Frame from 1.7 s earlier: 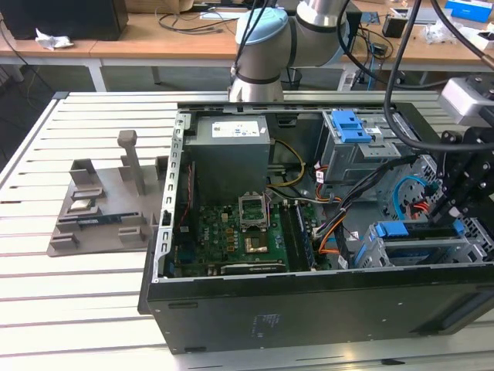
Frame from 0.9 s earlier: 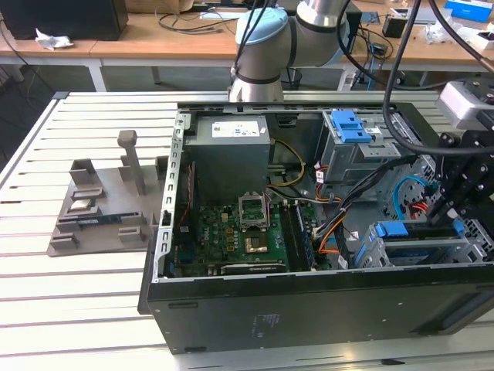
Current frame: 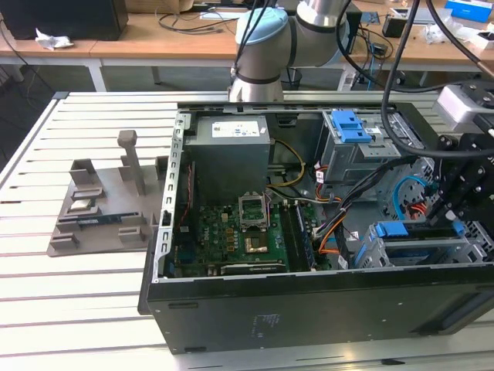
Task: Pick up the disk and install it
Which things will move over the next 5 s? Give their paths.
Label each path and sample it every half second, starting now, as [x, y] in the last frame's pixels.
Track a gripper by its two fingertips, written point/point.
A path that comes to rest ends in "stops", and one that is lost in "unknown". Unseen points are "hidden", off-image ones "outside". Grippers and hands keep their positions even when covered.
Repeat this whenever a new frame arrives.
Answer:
black robot gripper: [428, 220]/[431, 225] [429, 216]/[437, 225] [435, 208]/[443, 216] [444, 197]/[448, 202] [444, 196]/[449, 200] [445, 195]/[449, 199] [444, 191]/[453, 200] [441, 185]/[456, 201] [434, 181]/[448, 198] [428, 185]/[438, 197] [424, 193]/[429, 198]

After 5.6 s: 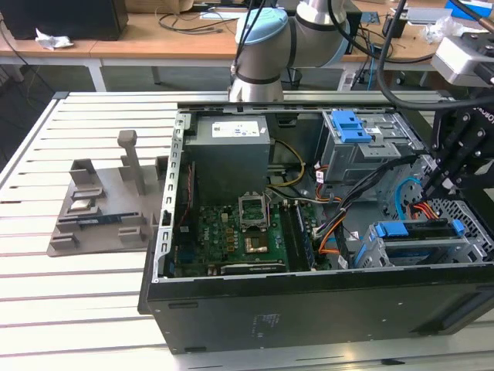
blue SATA cable: [411, 194] [411, 196] [410, 199] [409, 203] stops
black robot gripper: [422, 195]/[427, 199] [423, 197]/[427, 202] [423, 204]/[427, 209] [422, 216]/[427, 221] [421, 218]/[426, 223] [420, 219]/[424, 224] stops

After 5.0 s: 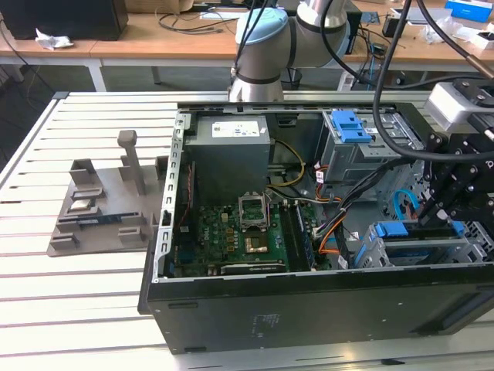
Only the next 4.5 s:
black robot gripper: [418, 222]/[422, 226] [418, 220]/[423, 225] [418, 221]/[422, 225] [418, 222]/[423, 226] [418, 219]/[425, 226] [418, 216]/[427, 226] [419, 213]/[430, 224] [424, 207]/[435, 216] [429, 201]/[439, 209] [434, 195]/[444, 202]

